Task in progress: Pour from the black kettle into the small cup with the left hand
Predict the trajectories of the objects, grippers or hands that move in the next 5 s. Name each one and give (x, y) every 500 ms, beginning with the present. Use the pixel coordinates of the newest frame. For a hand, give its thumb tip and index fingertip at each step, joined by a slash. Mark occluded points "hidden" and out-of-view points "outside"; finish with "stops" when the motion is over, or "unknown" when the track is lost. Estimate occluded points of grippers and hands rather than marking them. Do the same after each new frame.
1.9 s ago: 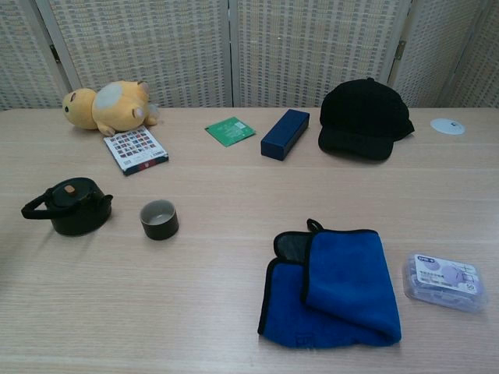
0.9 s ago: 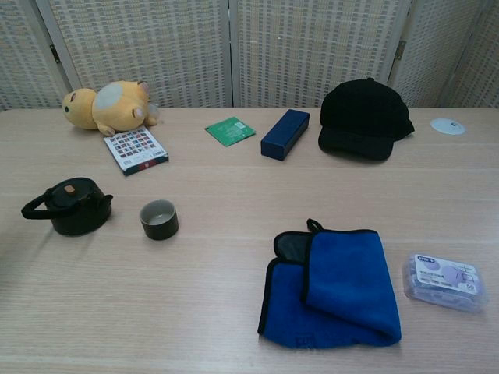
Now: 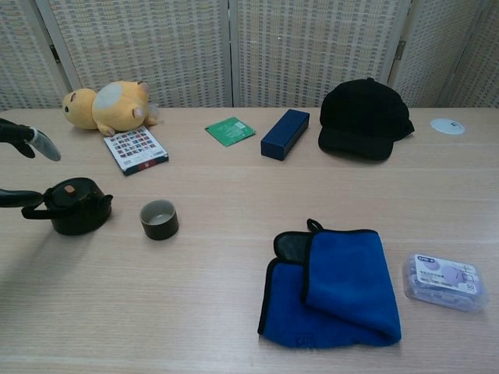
left robot hand: (41, 199)/(58, 159) (54, 210)/(66, 182) (64, 224)/(72, 194) (70, 223)/(69, 199) (75, 222)/(67, 203) (74, 224)/(62, 207) (76, 230)/(63, 211) (79, 236)/(65, 217) (82, 242)/(67, 226) (85, 246)/(69, 231) (83, 248)/(61, 238)

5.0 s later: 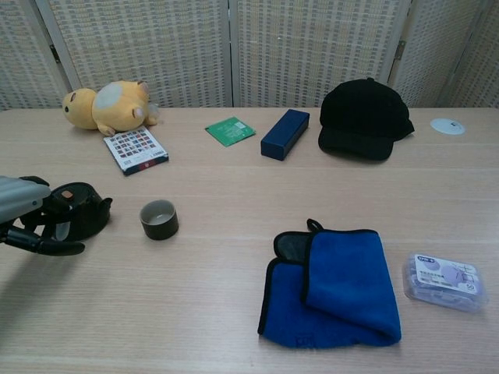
black kettle: (73, 213) (66, 221) (39, 236) (29, 220) (12, 217) (12, 201) (15, 198) (32, 191) (63, 183) (92, 173) (106, 171)
left robot hand: (83, 248)/(61, 238) (81, 240)/(42, 234) (74, 196)/(18, 210) (64, 172)/(3, 185) (54, 154)/(0, 171) (45, 151)/(0, 161) (44, 157)/(0, 156) (63, 151)/(14, 154) (95, 146)/(48, 149) (126, 144)/(79, 146) (141, 148)/(95, 147)

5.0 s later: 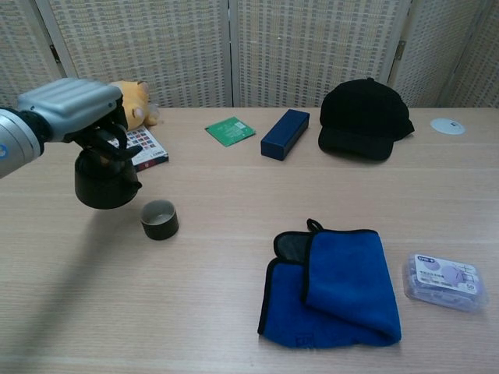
black kettle: (106, 171) (115, 170) (113, 168) (117, 166) (116, 164) (114, 162) (112, 160) (111, 159) (112, 162) (116, 169) (111, 162)
left robot hand: (141, 148)/(95, 147) (153, 150)/(108, 149) (158, 156)/(115, 151) (166, 159)/(122, 154) (166, 160)/(124, 154) (164, 162)/(122, 155) (161, 164)/(121, 156) (160, 164)/(119, 156) (161, 165)/(120, 157) (162, 160)/(119, 154) (149, 137)/(103, 139)

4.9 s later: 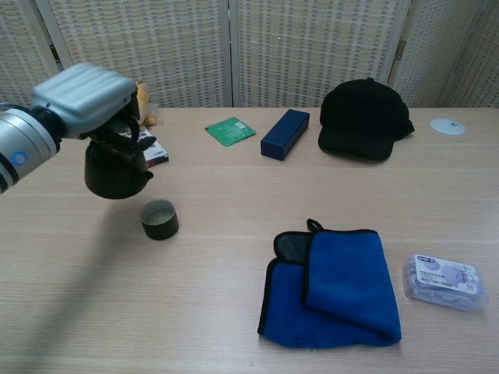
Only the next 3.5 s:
black kettle: (116, 161) (91, 166) (70, 177) (61, 189) (61, 197) (63, 202) (61, 208) (61, 209)
left robot hand: (154, 139)/(109, 139) (126, 133)/(80, 138) (104, 130)/(57, 143) (94, 132)/(43, 153) (93, 141)/(41, 165) (94, 150)/(46, 176) (89, 143)/(62, 169) (40, 118)/(14, 113)

